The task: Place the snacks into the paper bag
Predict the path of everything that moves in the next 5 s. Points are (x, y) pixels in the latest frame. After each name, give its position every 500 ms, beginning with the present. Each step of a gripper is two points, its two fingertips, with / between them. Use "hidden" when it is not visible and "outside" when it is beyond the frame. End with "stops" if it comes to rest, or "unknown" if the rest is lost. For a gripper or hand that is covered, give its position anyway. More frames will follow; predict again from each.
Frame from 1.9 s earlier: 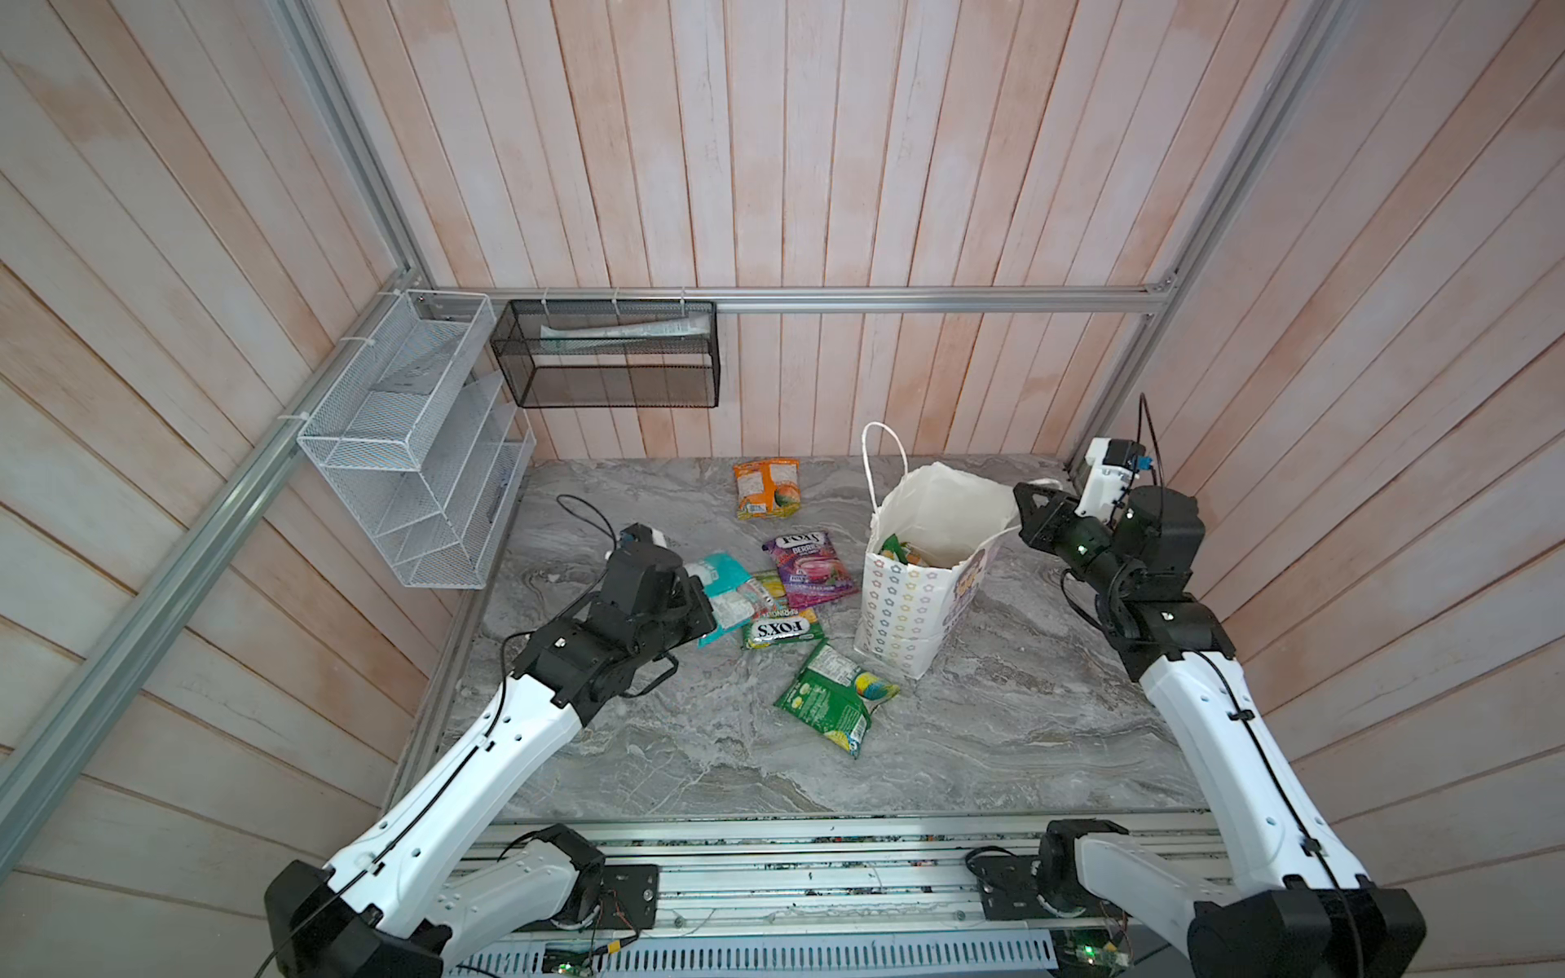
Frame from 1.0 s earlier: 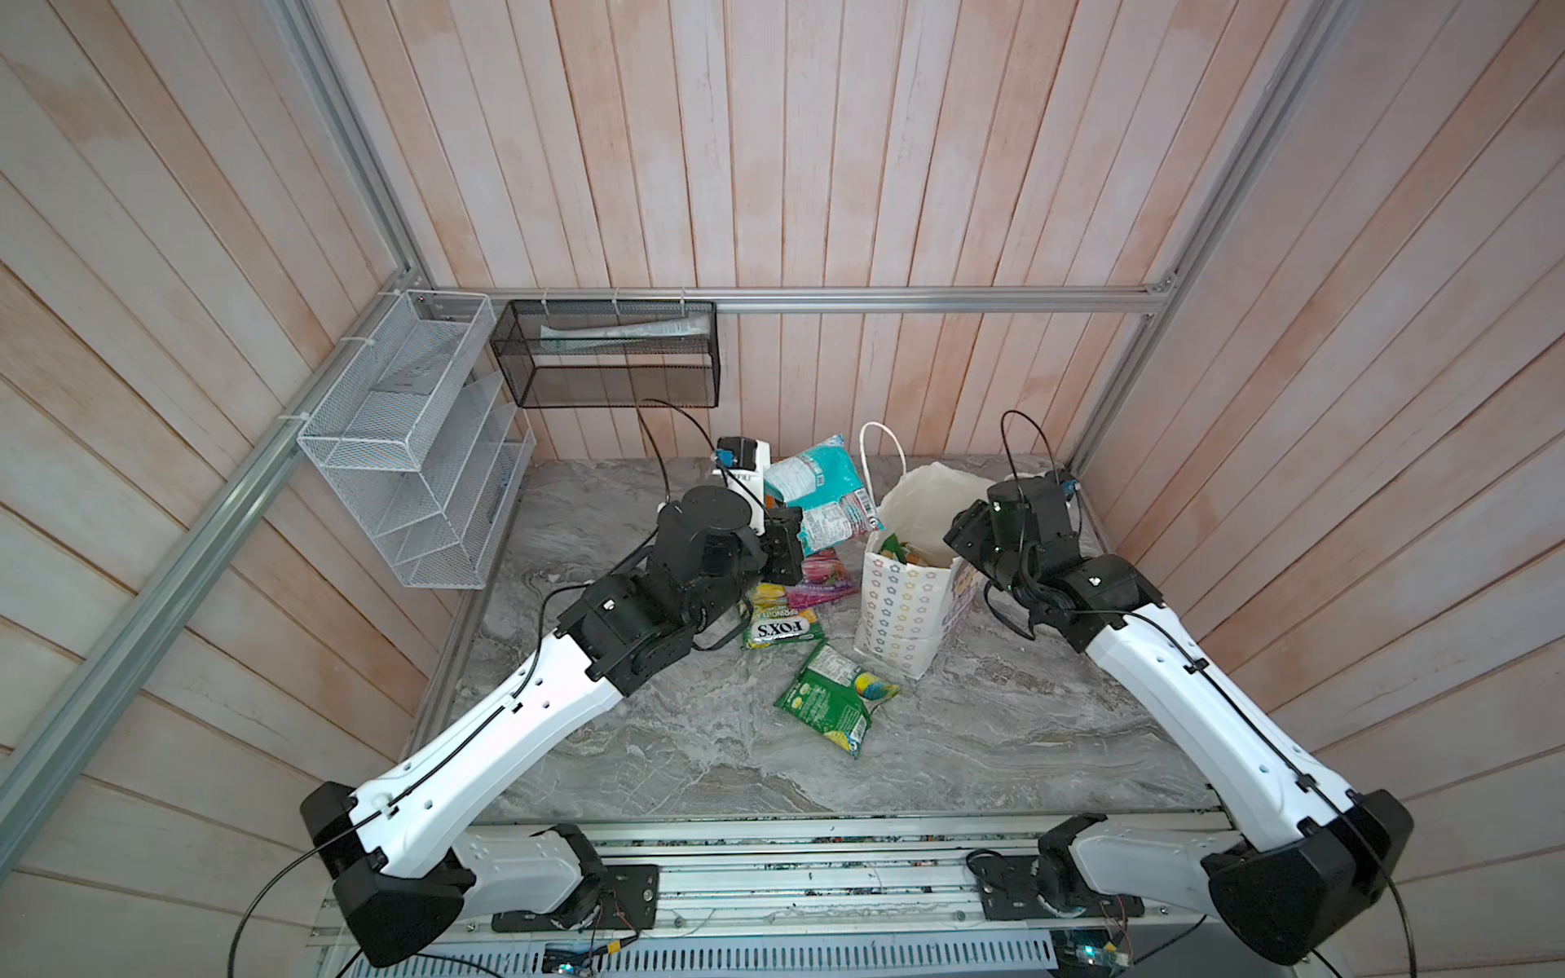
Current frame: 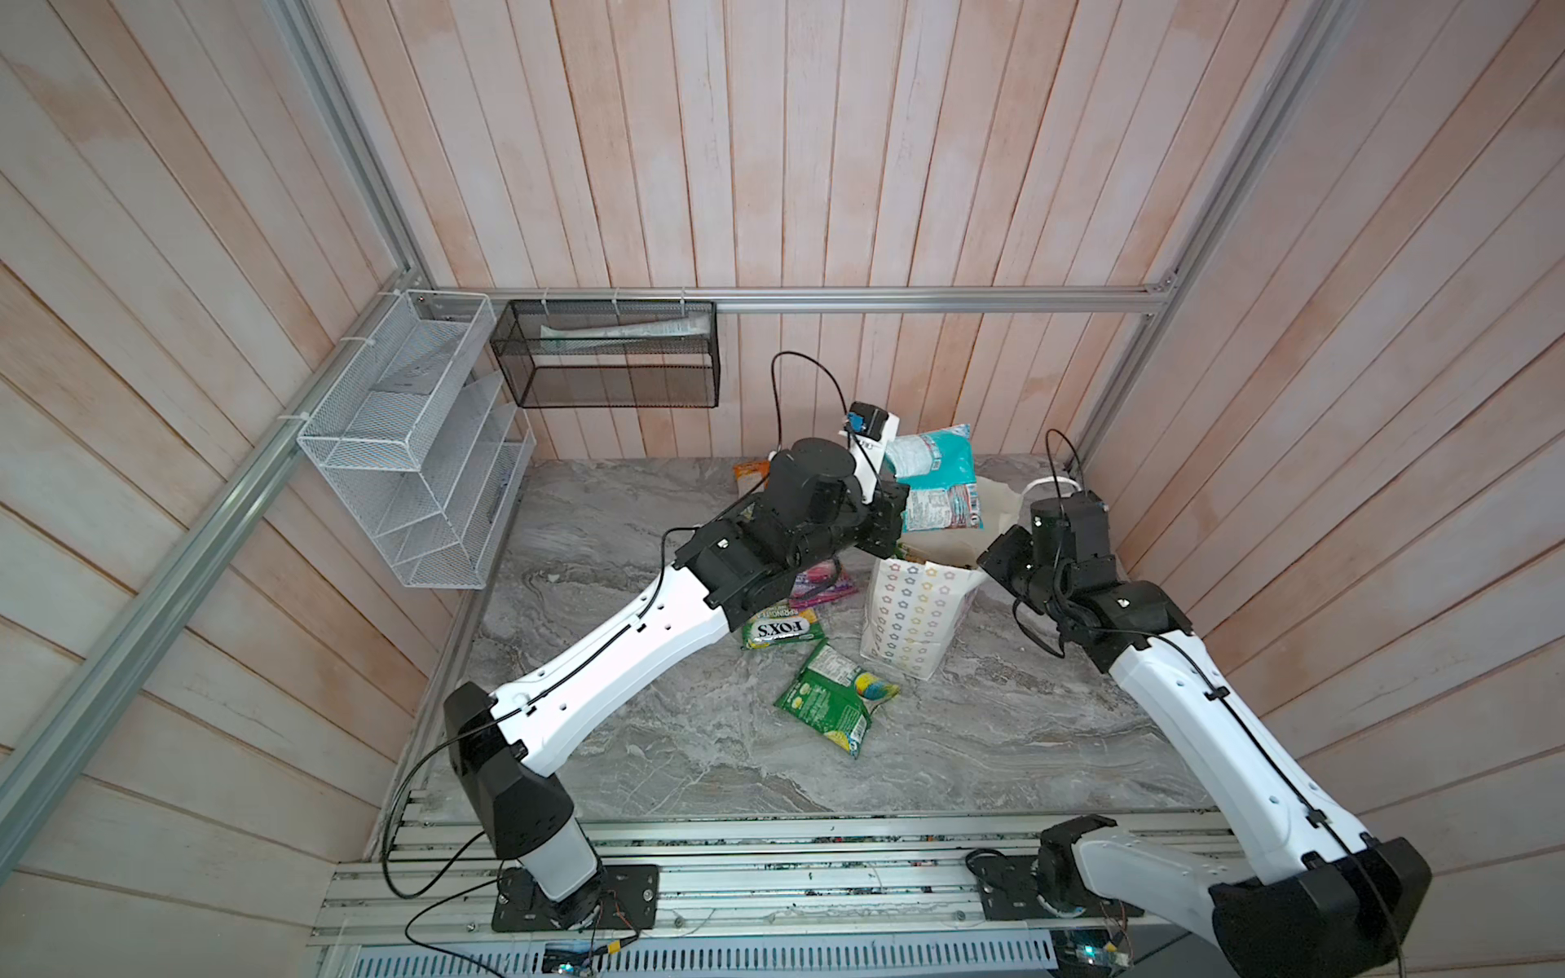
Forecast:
teal snack packet: (932, 479) (954, 496) hidden (932, 566) stops
green snack packet: (836, 697) (836, 697) (836, 697) (836, 697) (836, 697) (836, 697) (836, 697) (838, 699) (851, 699) (855, 684) (871, 606)
robot's left gripper: (905, 490)/(906, 490) (950, 508)/(951, 509) (944, 500)/(990, 524) (897, 476)/(973, 508) (760, 588)/(823, 605) (763, 680)/(820, 694) (791, 674)/(844, 690) (794, 678)/(847, 695) (827, 687)/(848, 693) (828, 682)/(839, 685) (797, 616)/(810, 618)

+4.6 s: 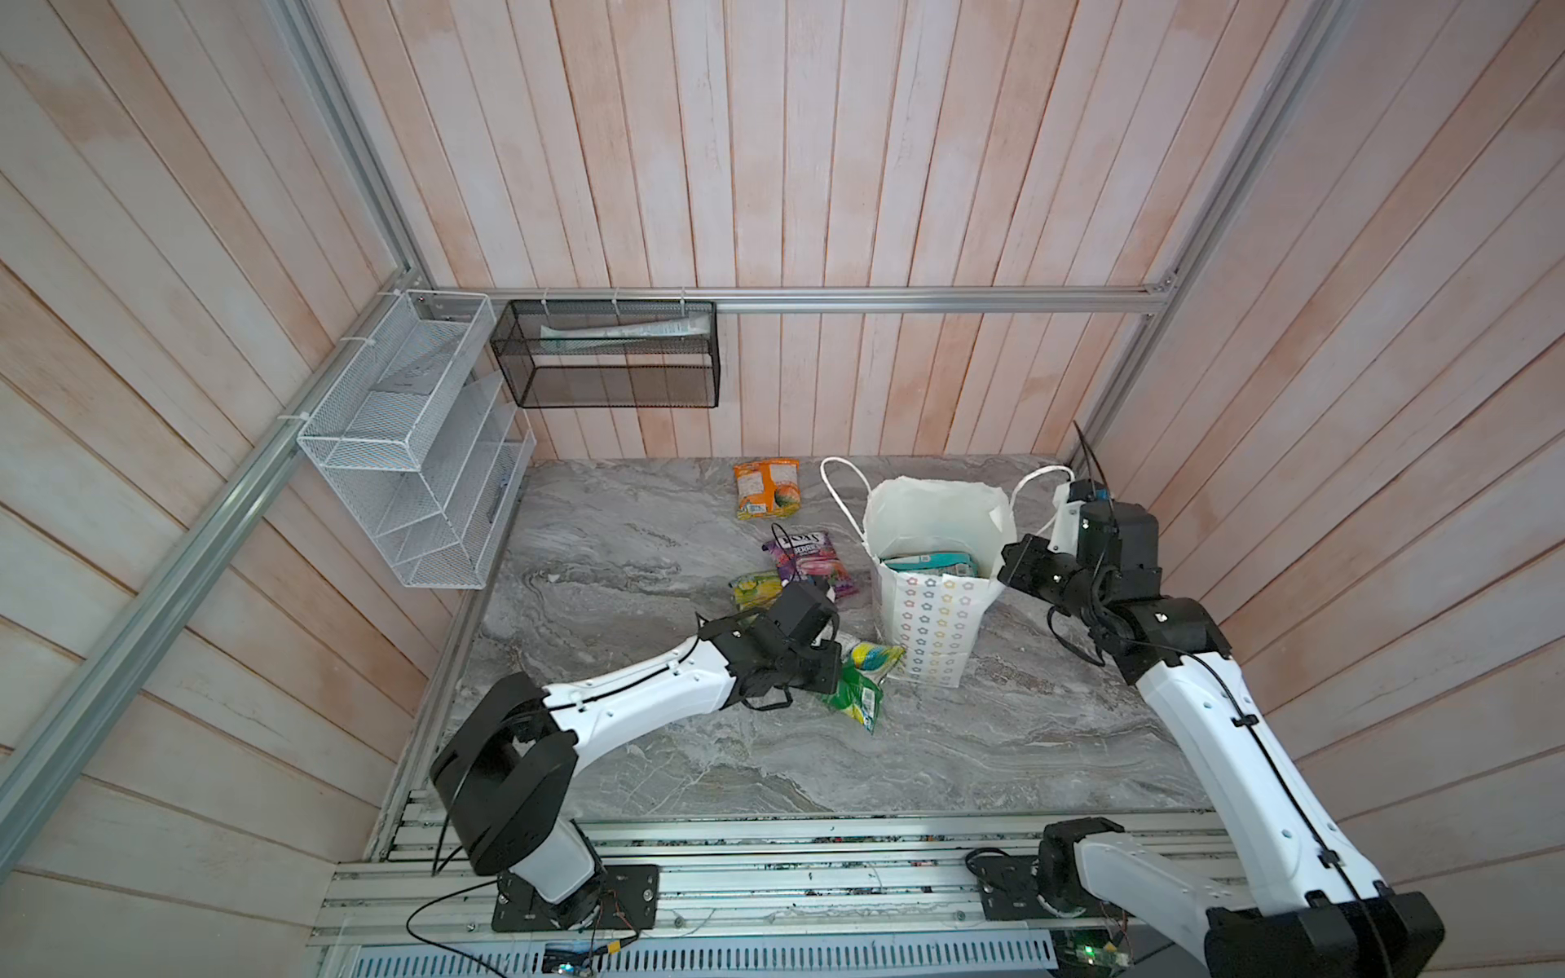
green snack packet: (853, 677) (877, 580) (905, 491) (974, 526) (957, 567) (939, 567) (936, 565) (929, 568) (918, 574) stops
robot's left gripper: (826, 665)/(838, 667) (792, 587)/(805, 588) (871, 482)/(885, 484) (935, 504)/(948, 509) (930, 522)/(958, 534) (888, 481)/(962, 508) (788, 457)/(853, 455) (836, 474)/(837, 474) (883, 469)/(885, 469) (830, 468)/(889, 468) (717, 497)/(775, 497)

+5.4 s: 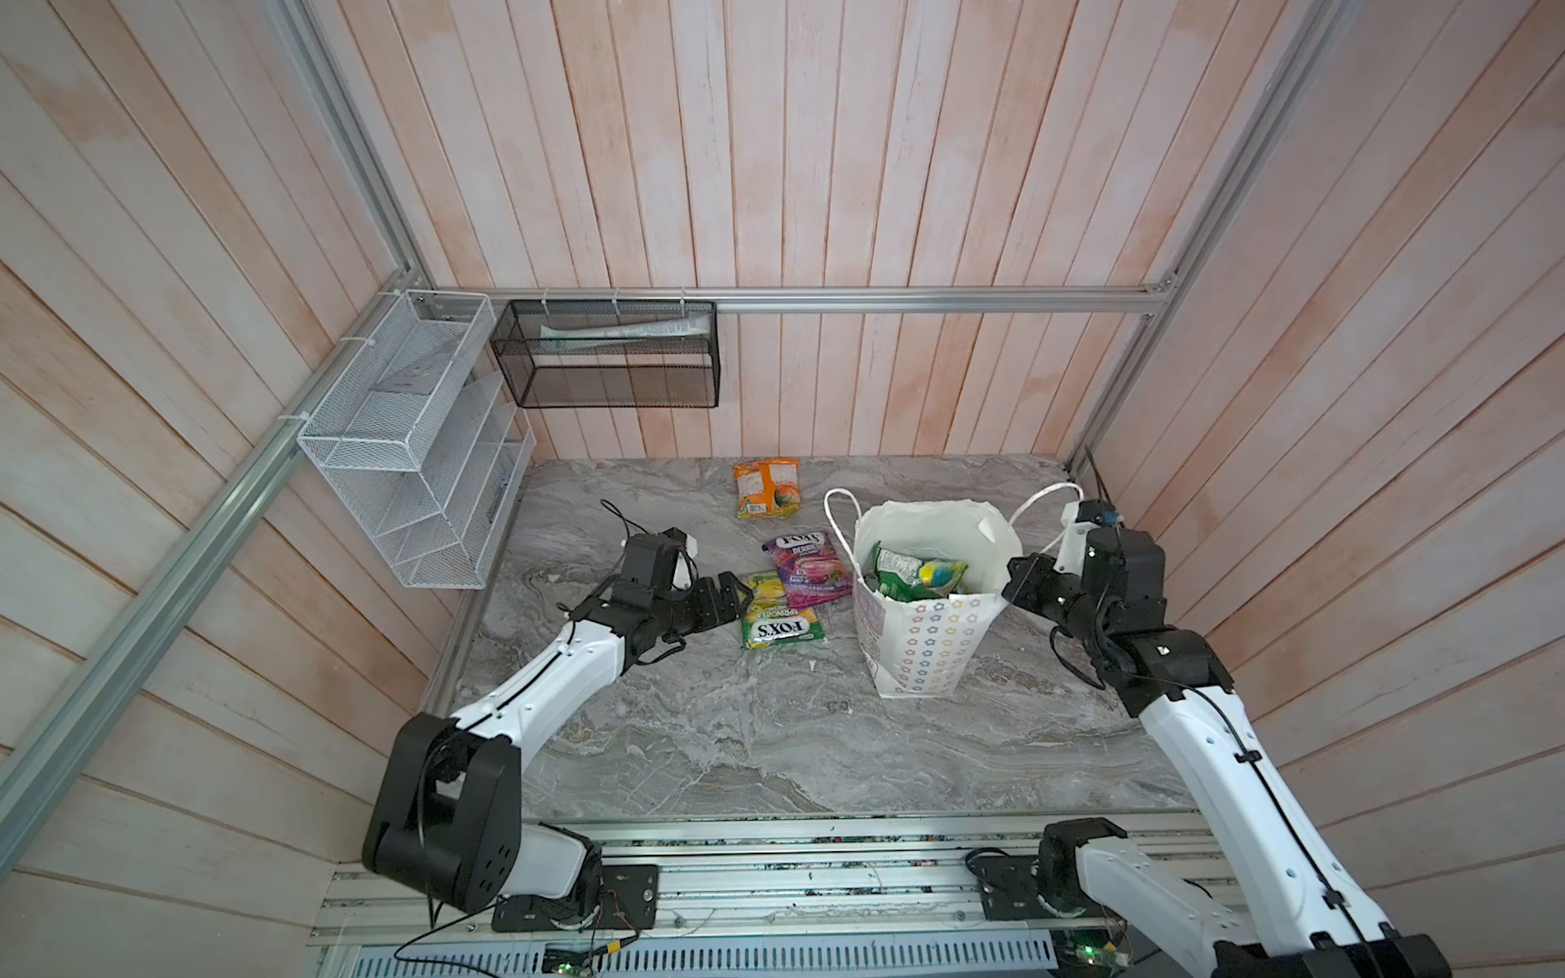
yellow-green Fox's candy packet: (778, 611) (778, 611) (778, 611) (774, 605) (739, 565) (765, 470) (921, 481) (931, 535) (935, 555) (939, 569) (936, 582)
robot's left gripper: (706, 613)/(752, 596) (727, 622)/(766, 606) (745, 626)/(774, 615) (760, 618)/(763, 616) (720, 574)/(722, 573) (741, 473)/(744, 473) (903, 504)/(907, 505) (921, 538)/(924, 539) (927, 559)/(930, 560) (929, 582)/(932, 583) (921, 561)/(958, 582)

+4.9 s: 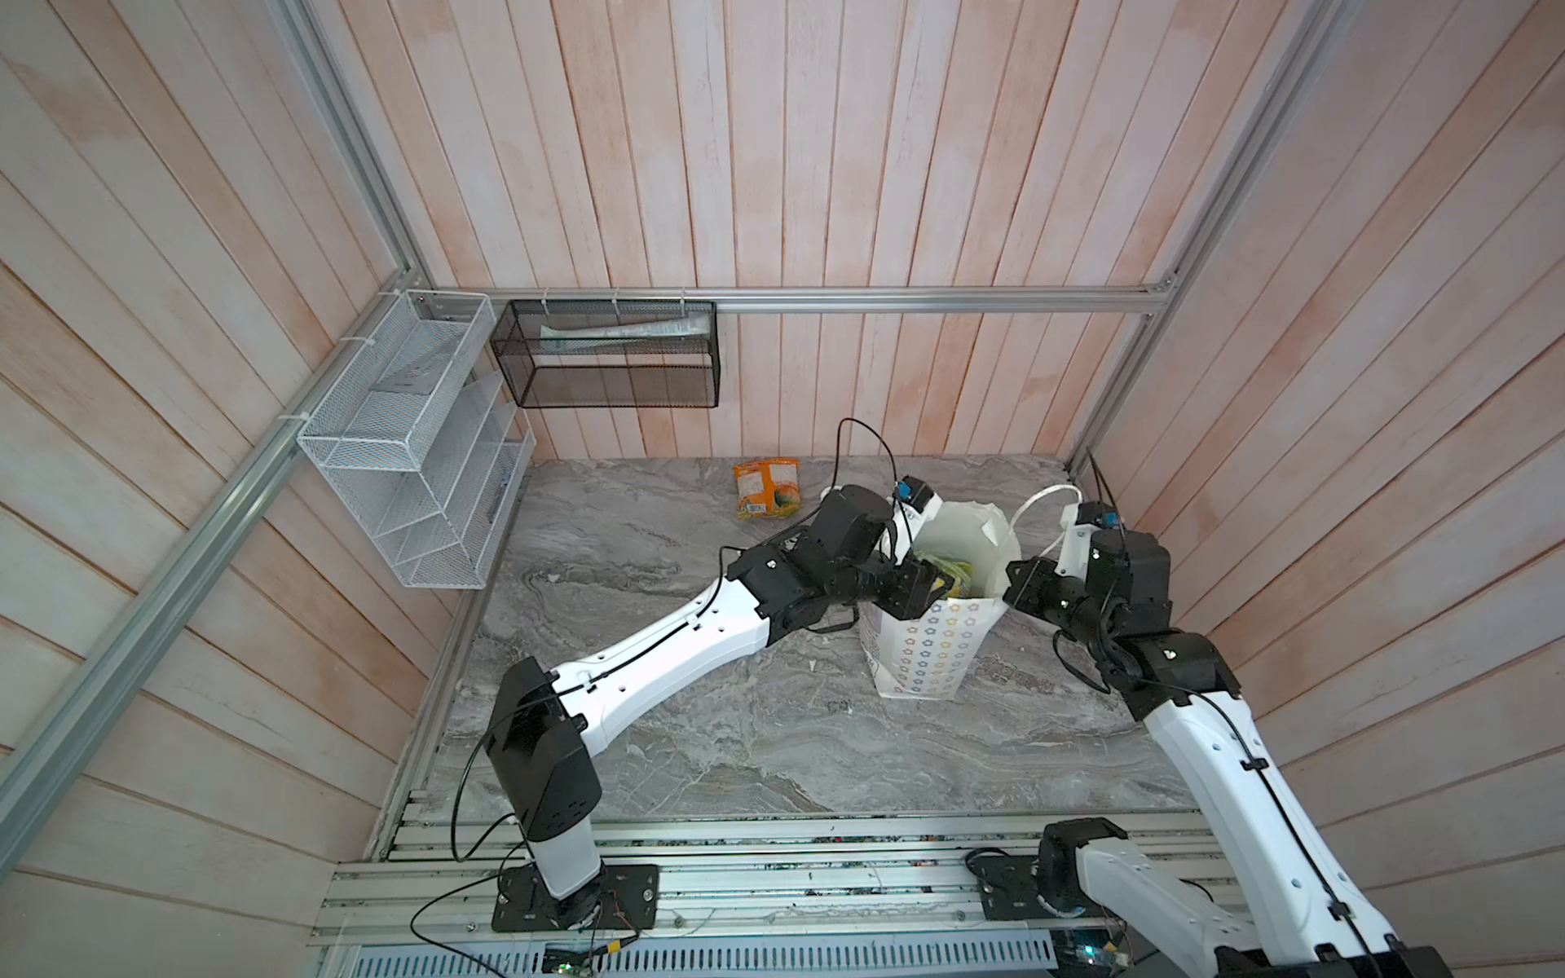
purple Fox's candy packet: hidden (809, 570) (809, 570) (809, 570) (809, 570) (809, 570) (809, 570) (795, 557) (761, 526) (726, 494) (747, 455)
robot's left gripper: (921, 567)/(952, 584) (911, 532)/(960, 560) (734, 503)/(797, 521) (738, 586)/(789, 577) (768, 569)/(813, 557) (775, 575)/(812, 563) (781, 574)/(799, 567) (787, 574)/(788, 573) (756, 544)/(756, 543) (719, 496)/(720, 496) (743, 426)/(744, 426)

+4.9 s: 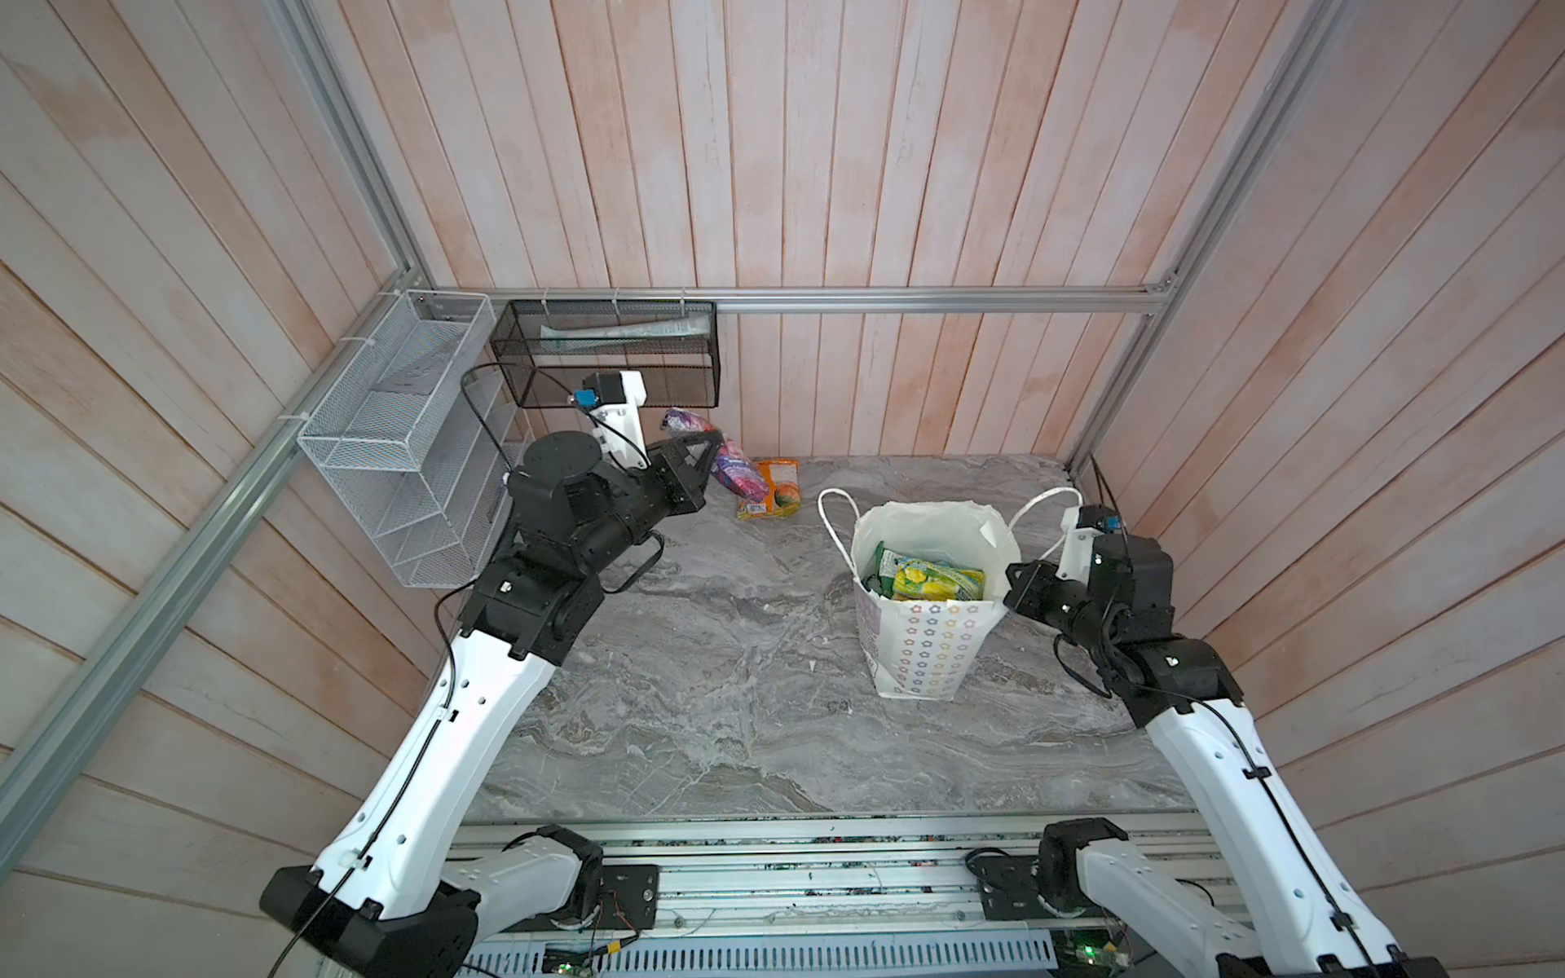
purple Fox's candy packet: (716, 455) (868, 457) (921, 512) (940, 547) (943, 568) (937, 579) stops
robot's left gripper: (718, 438)/(719, 438) (876, 437)/(877, 437) (933, 495)/(934, 495) (946, 526)/(946, 526) (950, 542)/(951, 542) (939, 543)/(966, 540) (940, 512)/(993, 515) (829, 454)/(900, 466) (684, 534)/(737, 521) (682, 571)/(719, 543) (718, 532)/(743, 501)

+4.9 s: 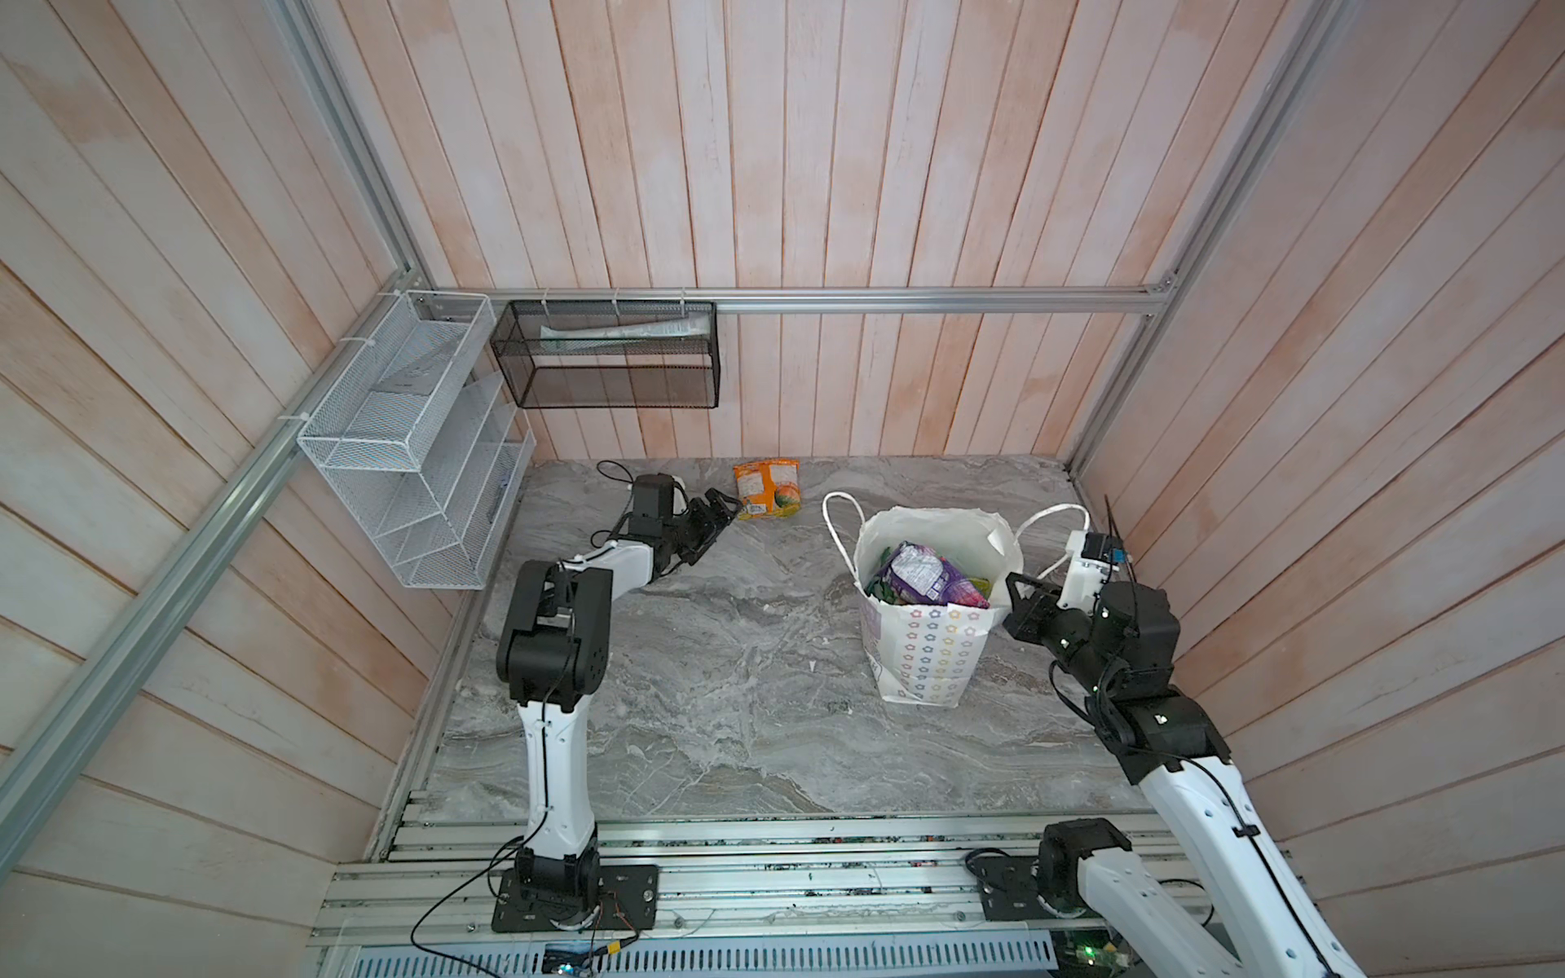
orange snack packet: (768, 489) (768, 489) (773, 487) (769, 491) (757, 491) (726, 466) (787, 399) (903, 432) (928, 496) (947, 533) (959, 540)
robot's left gripper: (715, 535)/(741, 504) (733, 517)/(750, 490) (759, 511)/(770, 493) (761, 504)/(762, 502) (743, 492)/(744, 490) (714, 468)/(715, 466) (770, 407)/(772, 406) (921, 477)/(924, 477) (937, 534)/(940, 535) (937, 545)/(939, 546) (930, 562)/(934, 563)

